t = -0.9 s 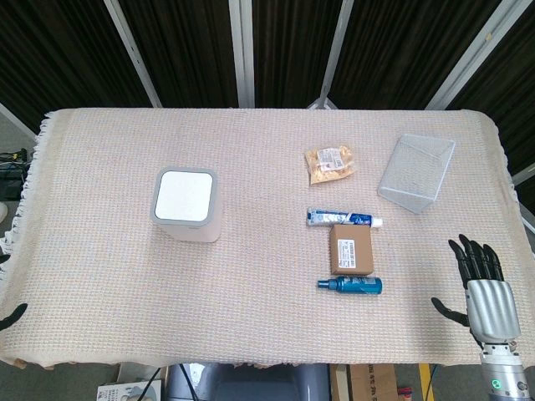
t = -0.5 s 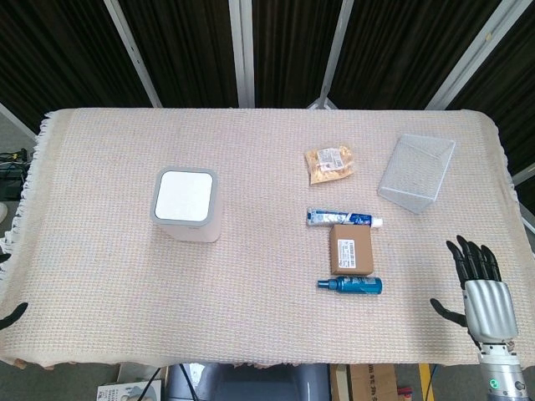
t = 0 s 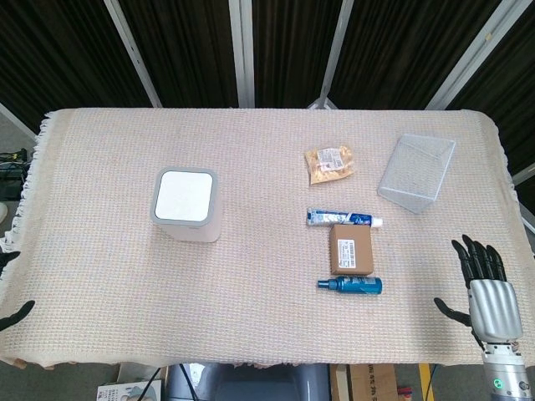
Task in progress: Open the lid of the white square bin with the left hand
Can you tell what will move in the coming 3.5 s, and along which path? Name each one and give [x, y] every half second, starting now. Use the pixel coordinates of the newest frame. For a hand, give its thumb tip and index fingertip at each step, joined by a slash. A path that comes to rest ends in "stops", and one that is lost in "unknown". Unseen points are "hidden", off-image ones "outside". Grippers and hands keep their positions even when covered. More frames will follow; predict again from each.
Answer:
left robot hand: [33, 302]/[19, 252] [80, 258]/[85, 221] [136, 241]/[151, 210] [162, 239]/[177, 210] [169, 240]/[184, 211] [149, 245]/[159, 201] [89, 284]/[87, 231] [50, 307]/[40, 253]

